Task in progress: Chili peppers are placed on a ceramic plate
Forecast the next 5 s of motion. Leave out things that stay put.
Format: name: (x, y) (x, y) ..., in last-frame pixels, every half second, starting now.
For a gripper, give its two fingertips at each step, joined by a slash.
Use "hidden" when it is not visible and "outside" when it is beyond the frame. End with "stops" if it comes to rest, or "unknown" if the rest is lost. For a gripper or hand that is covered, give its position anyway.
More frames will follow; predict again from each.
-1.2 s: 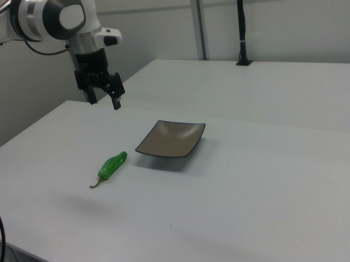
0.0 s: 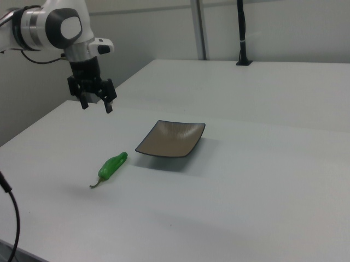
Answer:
green chili pepper: (112, 166) (112, 166) (112, 166) (112, 166) (112, 166) (112, 166) (112, 166) (110, 153) (109, 138) (119, 127) (141, 119)
gripper: (109, 112)/(87, 109) (109, 118)/(88, 114) (117, 127)/(96, 123) (119, 141)/(99, 137) (120, 155)/(100, 151) (120, 168)/(101, 164) (119, 170)/(103, 167) (115, 167)/(108, 166) (110, 147)/(102, 146) (126, 127)/(118, 126) (150, 115)/(142, 114)

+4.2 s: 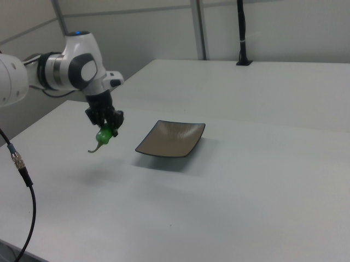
green chili pepper: (108, 130) (130, 123) (152, 115) (166, 117) (172, 124) (174, 130) (177, 135) stops
gripper: (115, 136)/(107, 135) (138, 121)/(129, 120) (161, 114)/(153, 112) (175, 121)/(168, 119) (179, 130)/(171, 128) (179, 134)/(171, 133) (181, 136)/(167, 133) (182, 128)/(163, 124) (154, 107)/(132, 103) (120, 103)/(97, 100) (119, 110)/(96, 107)

